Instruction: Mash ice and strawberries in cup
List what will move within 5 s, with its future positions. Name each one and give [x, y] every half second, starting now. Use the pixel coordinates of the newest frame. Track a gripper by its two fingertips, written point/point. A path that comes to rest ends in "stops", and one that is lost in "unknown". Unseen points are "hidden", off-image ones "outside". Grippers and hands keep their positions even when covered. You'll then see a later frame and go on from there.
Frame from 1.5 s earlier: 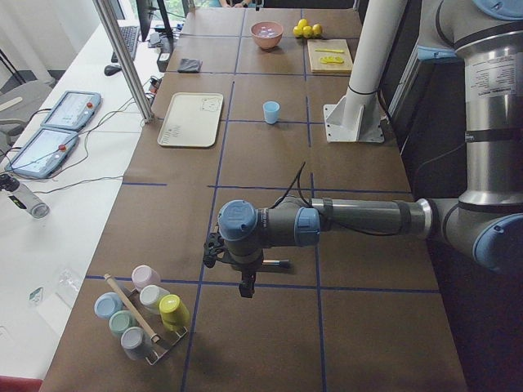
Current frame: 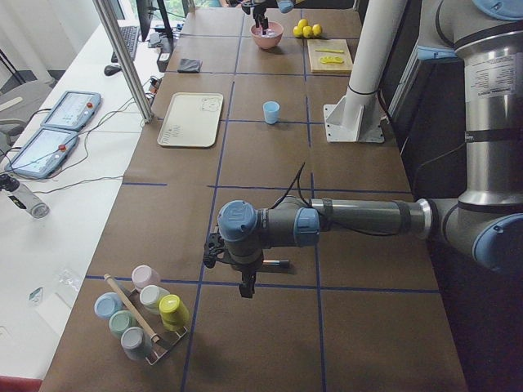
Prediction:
clear ice cube: [265, 34] [265, 34] [265, 34] [262, 31] [260, 26] [255, 22] [252, 24] [254, 42] [264, 66] [271, 85] [271, 94]
robot's right gripper: [267, 39]/[260, 33] [268, 40]/[262, 34] [268, 40]/[264, 37] [267, 40]/[265, 38] [263, 34]/[261, 32] [257, 25]/[256, 24] [253, 27]/[253, 26] [256, 45]/[256, 43] [266, 71]/[266, 69] [275, 90]/[275, 88] [274, 103]/[274, 100]

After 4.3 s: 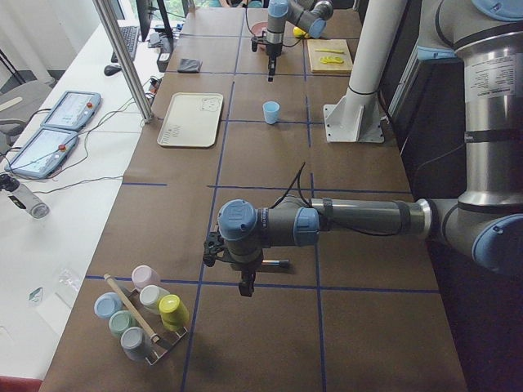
clear ice cube: [270, 81] [271, 91] [272, 100] [272, 108] hidden hidden hidden hidden hidden hidden hidden
robot's right gripper: [273, 83]/[272, 81] [276, 99]/[276, 96] [273, 106]/[273, 103] [275, 109]/[275, 101] [275, 109]/[275, 98] [269, 103]/[270, 92] [262, 79]/[261, 69] [257, 42]/[254, 35] [266, 29]/[261, 23] [268, 34]/[265, 28] [268, 35]/[265, 28]

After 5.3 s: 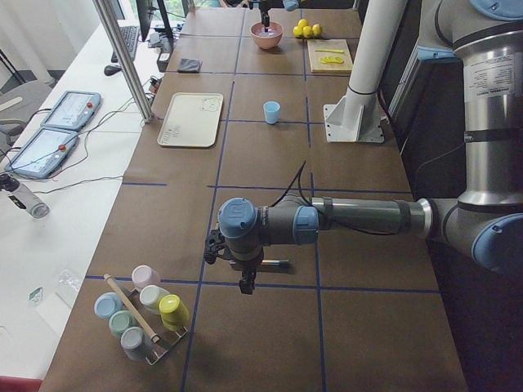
clear ice cube: [266, 33] [266, 33] [265, 32] [261, 28] [255, 23] [252, 26] [256, 46] [261, 67] [265, 86] [271, 102] [272, 105]
robot's right gripper: [268, 36]/[265, 29] [268, 37]/[266, 31] [267, 36]/[266, 34] [263, 30]/[262, 28] [257, 22]/[256, 20] [253, 29]/[252, 27] [256, 55]/[257, 53] [263, 78]/[264, 75] [271, 93]/[271, 90] [274, 103]/[274, 100] [275, 106]/[276, 97]

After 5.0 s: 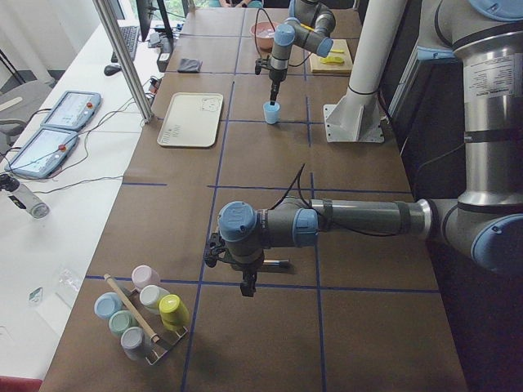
robot's right gripper: [275, 106]/[276, 97] [271, 103]/[273, 93] [262, 82]/[262, 72] [256, 51]/[253, 42] [261, 30]/[257, 23] [266, 30]/[261, 23] [271, 31]/[267, 25] [272, 34]/[268, 27] [273, 37]/[269, 32] [273, 38]/[271, 34] [273, 37]/[272, 36]

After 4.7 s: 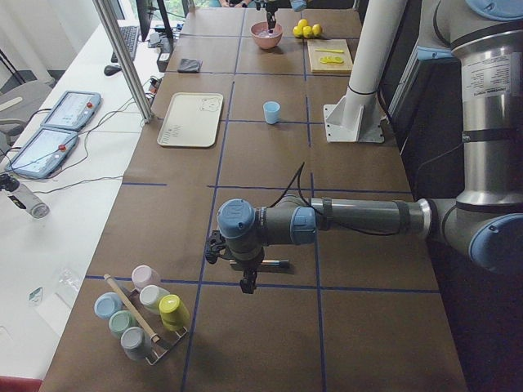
clear ice cube: [270, 33] [265, 28] [260, 22] [256, 24] [259, 54] [262, 82] [268, 103] [270, 105] hidden hidden hidden
robot's right gripper: [273, 38]/[272, 36] [271, 35]/[270, 34] [261, 22]/[261, 20] [255, 29]/[255, 28] [259, 58]/[259, 56] [265, 85]/[265, 83] [271, 105]/[271, 102] [273, 106]/[274, 103] [273, 107]/[275, 99] [273, 106]/[276, 95] [260, 89]/[263, 80]

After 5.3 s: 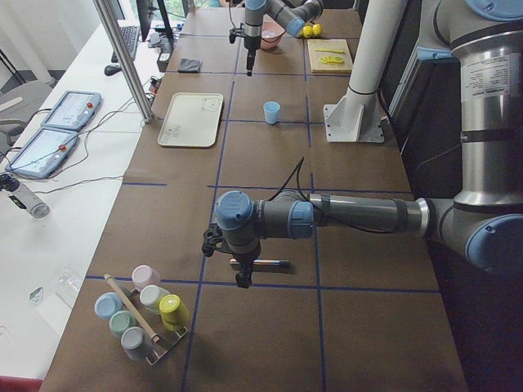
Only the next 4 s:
robot's left gripper: [245, 280]/[253, 252] [233, 271]/[243, 243] [226, 266]/[238, 240] [223, 262]/[235, 236] [225, 244]/[237, 220] [239, 225]/[246, 202] [248, 224]/[252, 204] [255, 223]/[259, 204] [258, 222]/[261, 205]
robot's right gripper: [248, 73]/[249, 64] [240, 43]/[238, 36] [250, 19]/[246, 13] [268, 9]/[264, 3] [273, 7]/[270, 1] stops

